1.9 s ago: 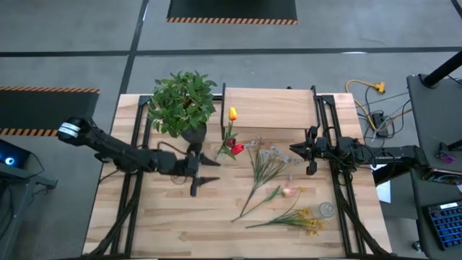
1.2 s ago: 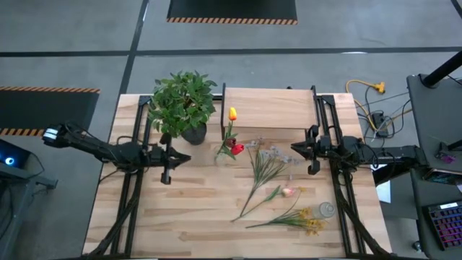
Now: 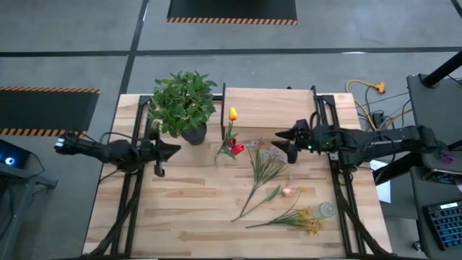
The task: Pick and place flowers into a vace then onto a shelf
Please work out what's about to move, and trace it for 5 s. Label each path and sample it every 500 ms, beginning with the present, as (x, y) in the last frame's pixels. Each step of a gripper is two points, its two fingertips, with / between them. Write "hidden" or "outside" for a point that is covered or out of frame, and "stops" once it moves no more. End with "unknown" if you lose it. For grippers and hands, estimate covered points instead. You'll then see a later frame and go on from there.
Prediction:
pale blue flower bunch: (266, 169) (266, 169) (266, 169) (266, 169) (266, 169) (264, 169) (258, 168) (260, 160) (261, 156) (259, 160) (256, 165)
pink tulip: (267, 201) (267, 201) (267, 201) (267, 201) (267, 201) (268, 202) (271, 203) (274, 199) (279, 197) (279, 201) (275, 207)
robot's right gripper: (271, 141)/(274, 134) (264, 154)/(270, 150) (254, 168)/(262, 165) (253, 185)/(262, 184) (252, 186)/(260, 186) (256, 187)/(260, 187) (259, 187)/(260, 187) (264, 176)/(264, 176) (265, 169)/(265, 169) (263, 178)/(263, 178) (266, 188)/(266, 188)

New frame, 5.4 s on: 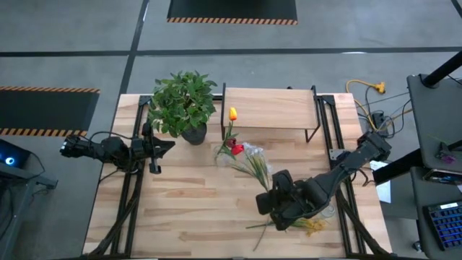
pale blue flower bunch: (254, 170) (265, 155) (276, 140) (287, 126) (290, 159) (294, 192) (297, 195) (300, 197) (303, 200) (306, 207) (308, 211)
robot's right gripper: (269, 194)/(269, 194) (281, 183)/(281, 183) (286, 172)/(286, 172) (302, 150)/(302, 150) (296, 174)/(296, 174) (309, 200)/(309, 200) (322, 201)/(322, 201) (323, 204)/(323, 204) (320, 204)/(320, 204) (323, 207)/(323, 207) (324, 210)/(324, 210)

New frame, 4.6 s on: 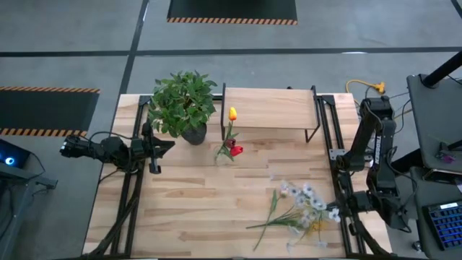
pale blue flower bunch: (307, 209) (308, 211) (309, 213) (310, 214) (317, 217) (325, 221) (334, 225) (339, 221) (343, 219) (346, 221) (348, 215)
robot's right gripper: (324, 209)/(324, 209) (324, 210)/(324, 210) (329, 213)/(329, 213) (328, 213)/(328, 213) (329, 215)/(329, 214) (335, 222)/(331, 213) (346, 230)/(341, 219) (350, 220)/(343, 208) (356, 217)/(349, 205) (360, 226)/(352, 215) (357, 211)/(350, 199)

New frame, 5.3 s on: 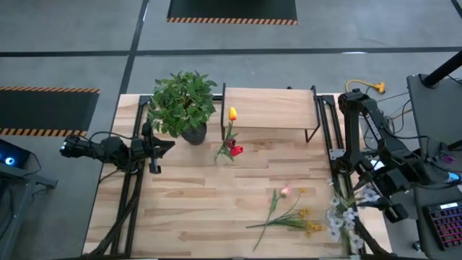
robot's right gripper: (357, 205)/(350, 194) (363, 197)/(356, 185) (355, 169)/(349, 158) (379, 167)/(371, 153) (397, 179)/(388, 165) (383, 212)/(373, 201) (321, 174)/(315, 162) (286, 148)/(286, 138) (282, 153)/(287, 146) (286, 184)/(292, 178) (290, 200)/(296, 193)

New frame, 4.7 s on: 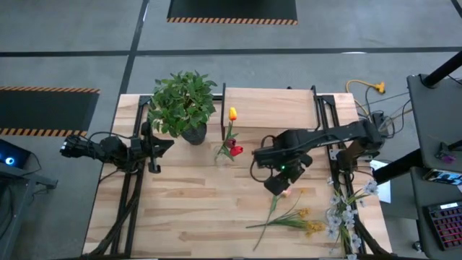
pale blue flower bunch: (346, 212) (346, 212) (346, 212) (346, 212) (347, 213) (347, 214) (346, 215) (347, 217) (349, 217) (342, 210) (325, 194)
clear glass vase: (323, 211) (323, 211) (323, 211) (323, 211) (323, 211) (323, 211) (323, 211) (324, 211) (324, 210) (319, 203) (305, 190)
robot's right gripper: (286, 190)/(292, 184) (299, 209)/(305, 202) (317, 224)/(327, 213) (318, 223)/(328, 211) (328, 227)/(337, 214) (336, 228)/(342, 216) (338, 226)/(341, 217) (339, 224)/(341, 219) (346, 225)/(348, 219) (337, 223)/(340, 218) (313, 206)/(317, 203)

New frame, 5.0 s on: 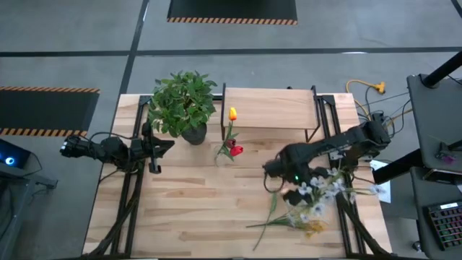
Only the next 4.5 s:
pale blue flower bunch: (325, 194) (317, 180) (313, 169) (309, 164) (304, 161) (298, 157) (296, 160) (292, 161) stops
clear glass vase: (305, 190) (296, 177) (292, 173) stops
robot's right gripper: (313, 206)/(317, 203) (298, 181)/(303, 179) (298, 176)/(303, 174) (296, 175)/(301, 173) (296, 175)/(302, 173) (293, 172)/(300, 169) (278, 154)/(284, 151) (277, 126)/(282, 121) (282, 156)/(285, 147) (274, 186)/(274, 175)

